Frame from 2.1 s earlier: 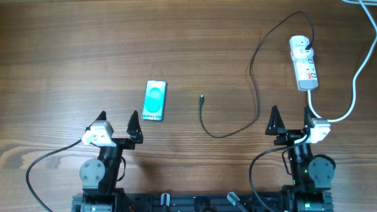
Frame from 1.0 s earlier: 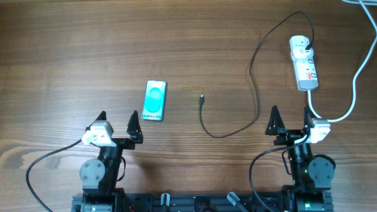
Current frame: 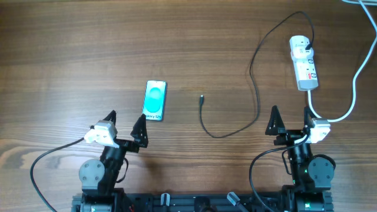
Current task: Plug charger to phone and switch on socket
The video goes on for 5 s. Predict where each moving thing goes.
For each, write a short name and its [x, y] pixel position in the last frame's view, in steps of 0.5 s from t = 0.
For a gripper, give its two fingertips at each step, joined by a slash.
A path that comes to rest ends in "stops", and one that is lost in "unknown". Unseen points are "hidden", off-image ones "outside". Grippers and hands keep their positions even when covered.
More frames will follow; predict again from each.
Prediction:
robot's left gripper: [115, 111]/[143, 114] [103, 84]/[135, 83] [118, 74]/[153, 74] [126, 79]/[158, 80] [134, 90]/[163, 92] [138, 96]/[165, 98] [141, 99]/[168, 100] [142, 105]/[168, 106] [142, 103]/[168, 104] [145, 101]/[166, 103] [148, 101]/[163, 102]

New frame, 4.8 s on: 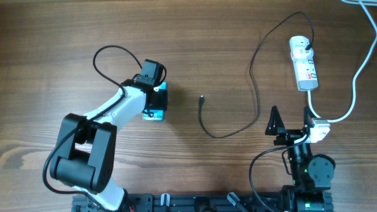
blue-screen Galaxy phone: [155, 101] [154, 103] [151, 93] [159, 79] [176, 88] [180, 100] [181, 99] [181, 98] [181, 94] [180, 91] [180, 91]
robot's left gripper: [148, 101]/[163, 102] [148, 102]/[163, 103] [142, 95]/[159, 96] [147, 76]/[165, 74] [174, 94]/[188, 85] [176, 105]/[190, 93] [177, 106]/[190, 93] [178, 104]/[190, 91] [178, 99]/[191, 86] [175, 97]/[188, 84] [175, 97]/[188, 84]
robot's right gripper: [274, 107]/[304, 107] [274, 107]/[304, 107] [274, 107]/[304, 107] [274, 107]/[304, 107] [274, 107]/[304, 107] [274, 107]/[304, 107] [264, 110]/[251, 124] [239, 127]/[246, 138] [218, 122]/[232, 121] [181, 109]/[199, 108] [182, 95]/[193, 98]

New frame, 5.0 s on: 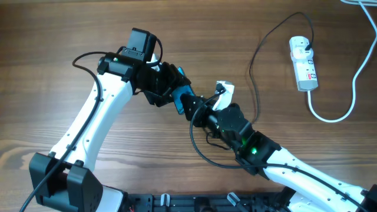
blue-screen Galaxy phone: [180, 91] [180, 91] [180, 91] [179, 94] [175, 99] [164, 107] [161, 113] [159, 110] [160, 106] [159, 101] [157, 104]
robot's left gripper: [175, 97]/[188, 84] [175, 97]/[188, 84] [175, 97]/[187, 84] [174, 97]/[187, 85] [169, 102]/[190, 80] [110, 130]/[136, 111] [144, 136]/[145, 108] [152, 110]/[152, 94] [154, 107]/[154, 97] [159, 102]/[159, 101] [158, 102]/[158, 101]
robot's right gripper: [182, 95]/[193, 98] [180, 95]/[187, 97] [180, 97]/[183, 97] [181, 98]/[181, 98] [179, 104]/[179, 105] [170, 112]/[170, 113] [166, 116]/[166, 117] [163, 116]/[164, 117] [167, 109]/[167, 111] [167, 105]/[167, 107] [167, 102]/[167, 112]

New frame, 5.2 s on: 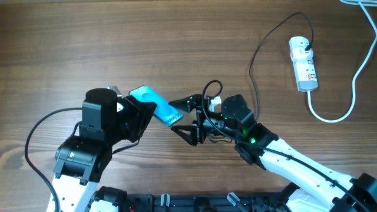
blue-screen Galaxy phone: [156, 105] [150, 119] [150, 117] [150, 117] [150, 117] [150, 102] [150, 82] [150, 61] [152, 62] stops
black charger cable plug: [201, 100] [201, 100] [201, 100] [201, 100] [200, 102] [192, 101] [182, 100] [172, 98] [171, 98] [173, 98] [173, 100]
robot's left gripper: [155, 104]/[155, 104] [150, 120]/[151, 120] [151, 118]/[151, 117] [151, 118]/[151, 117] [151, 117]/[151, 116] [155, 107]/[155, 107] [152, 71]/[153, 71] [148, 62]/[148, 62] [151, 64]/[151, 64] stops
robot's right gripper: [169, 104]/[171, 126] [195, 109]/[216, 121] [194, 99]/[211, 103] [199, 102]/[207, 103] [204, 105]/[205, 105] [184, 130]/[185, 130] [199, 133]/[199, 133] [175, 105]/[175, 105] [174, 103]/[174, 103] [176, 103]/[176, 103] [177, 105]/[177, 105]

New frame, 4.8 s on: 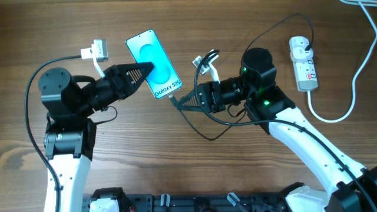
blue-screen Galaxy phone: [154, 64] [154, 64] [154, 64] [151, 62] [158, 69] [147, 57] [149, 58] [149, 58] [149, 57] [148, 54] [147, 53]
black charger cable plug: [173, 100] [173, 100] [173, 100] [172, 97] [173, 96] [176, 94] [173, 93] [169, 96] [168, 94] [170, 92] [167, 93]
robot's left gripper: [151, 65]/[151, 65] [151, 65]/[151, 65] [152, 65]/[152, 65] [150, 65]/[150, 64] [155, 70]/[156, 70] [146, 59]/[146, 59] [148, 60]/[148, 60] [148, 60]/[148, 60] [147, 59]/[147, 59] [146, 55]/[146, 55] [146, 55]/[146, 55]
robot's right gripper: [177, 106]/[177, 106] [177, 105]/[177, 105] [177, 105]/[177, 105] [176, 101]/[176, 101] [169, 88]/[169, 88] [179, 100]/[179, 99] [177, 99]/[177, 99] [172, 102]/[172, 102] [169, 98]/[169, 98] [175, 100]/[175, 100] [170, 99]/[170, 99]

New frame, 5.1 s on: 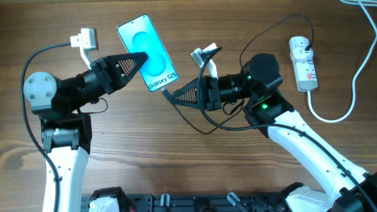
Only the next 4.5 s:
black charger cable plug: [166, 94] [167, 95] [169, 92] [169, 91] [169, 91] [169, 90] [170, 88] [174, 87] stops
robot's left gripper: [146, 55]/[146, 55] [145, 54]/[145, 54] [145, 54]/[145, 54] [145, 54]/[145, 54] [145, 54]/[145, 54] [146, 53]/[146, 53] [146, 53]/[146, 53] [154, 61]/[154, 61] [152, 53]/[152, 53] [152, 53]/[152, 52]
robot's right gripper: [170, 99]/[170, 99] [172, 100]/[172, 100] [173, 97]/[173, 97] [173, 96]/[173, 96] [173, 96]/[173, 96] [172, 95]/[172, 95] [175, 91]/[175, 91] [170, 82]/[170, 82] [180, 94]/[180, 94] [179, 92]/[179, 92]

